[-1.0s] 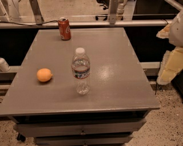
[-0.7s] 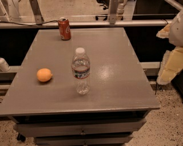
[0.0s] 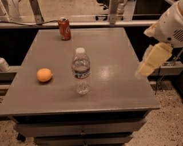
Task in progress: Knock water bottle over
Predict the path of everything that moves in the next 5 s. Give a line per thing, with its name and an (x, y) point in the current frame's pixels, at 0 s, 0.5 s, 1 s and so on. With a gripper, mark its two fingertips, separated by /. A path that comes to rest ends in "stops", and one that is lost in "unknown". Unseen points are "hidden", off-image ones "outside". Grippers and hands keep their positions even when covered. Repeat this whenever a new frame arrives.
clear plastic water bottle: (81, 72) (81, 72) (81, 72) (81, 72) (81, 72) (81, 72) (82, 72) (84, 71) (91, 68) (102, 56) (104, 52)
robot gripper with yellow padded fingers: (137, 76)/(144, 33) (114, 73)/(130, 33) (96, 76)/(118, 39) (85, 79)/(109, 44) (75, 82)/(101, 49) (71, 76)/(89, 55) (73, 72)/(84, 59) (77, 71)/(87, 59) (85, 69)/(94, 56) (96, 57)/(103, 43) (98, 54)/(102, 41)

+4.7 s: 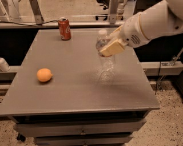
clear plastic water bottle: (106, 51) (103, 52) (99, 53) (95, 57) (87, 68) (80, 71) (75, 79) (78, 81) (80, 83) (82, 84) (85, 85)
robot gripper with yellow padded fingers: (100, 52)/(106, 39) (97, 55)/(100, 42) (94, 58)/(94, 44) (90, 63)/(88, 50) (83, 75)/(80, 61) (77, 80)/(72, 65) (71, 89)/(65, 71) (77, 103)/(59, 62) (80, 108)/(59, 59) (88, 104)/(70, 57) (107, 93)/(94, 50)

